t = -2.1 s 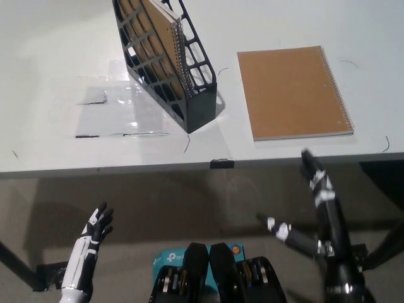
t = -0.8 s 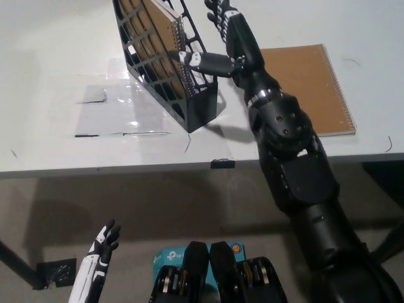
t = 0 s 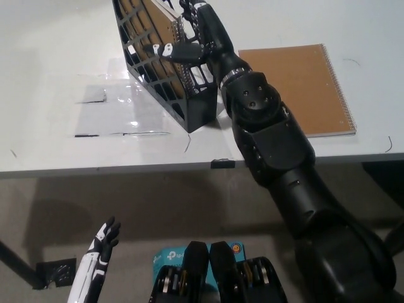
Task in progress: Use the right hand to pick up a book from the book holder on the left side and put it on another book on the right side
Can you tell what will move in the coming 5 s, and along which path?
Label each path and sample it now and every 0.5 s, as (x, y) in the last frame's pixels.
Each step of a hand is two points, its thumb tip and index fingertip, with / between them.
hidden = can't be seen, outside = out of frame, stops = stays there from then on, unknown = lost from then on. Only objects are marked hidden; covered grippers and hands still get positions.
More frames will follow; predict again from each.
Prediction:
brown spiral notebook: (158, 40) (158, 40) (158, 40) (158, 40) (159, 40) (158, 38) (157, 36) (161, 34) (166, 30) (171, 16) (189, 3)
left robot hand: (105, 234)/(113, 217) (105, 232)/(113, 214) (104, 227)/(112, 210) (105, 226)/(113, 209) (106, 226)/(115, 208) (107, 225)/(115, 207) (108, 223)/(117, 205) (109, 221)/(118, 204) (111, 220)/(120, 202) (112, 218)/(121, 201) (113, 217)/(122, 200)
right robot hand: (144, 49)/(187, 0) (150, 57)/(186, 0) (149, 57)/(180, 0) (139, 64)/(168, 1) (145, 72)/(181, 16) (155, 62)/(186, 17) (163, 44)/(191, 18) (174, 32)/(203, 18) (192, 10)/(214, 9) (201, 0)/(218, 0) outside

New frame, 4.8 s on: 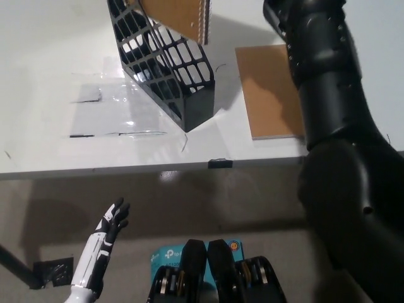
brown spiral notebook: (179, 3) (204, 2) (258, 6) (290, 25) (287, 59) (298, 66) (286, 76) (273, 89) (270, 92) stops
left robot hand: (113, 215)/(122, 198) (113, 221)/(121, 204) (112, 225)/(121, 208) (112, 228)/(121, 210) (112, 228)/(121, 211) (112, 230)/(121, 212) (113, 230)/(121, 213) (113, 230)/(122, 212) (112, 229)/(121, 211) (114, 219)/(123, 202) (117, 190)/(124, 174)
right robot hand: outside outside outside (324, 1)/(327, 1) (316, 6)/(321, 9) (332, 13)/(334, 16) (337, 22)/(341, 18) (334, 21)/(340, 10) (353, 0)/(360, 0) (344, 1)/(364, 0) (339, 78)/(365, 27)

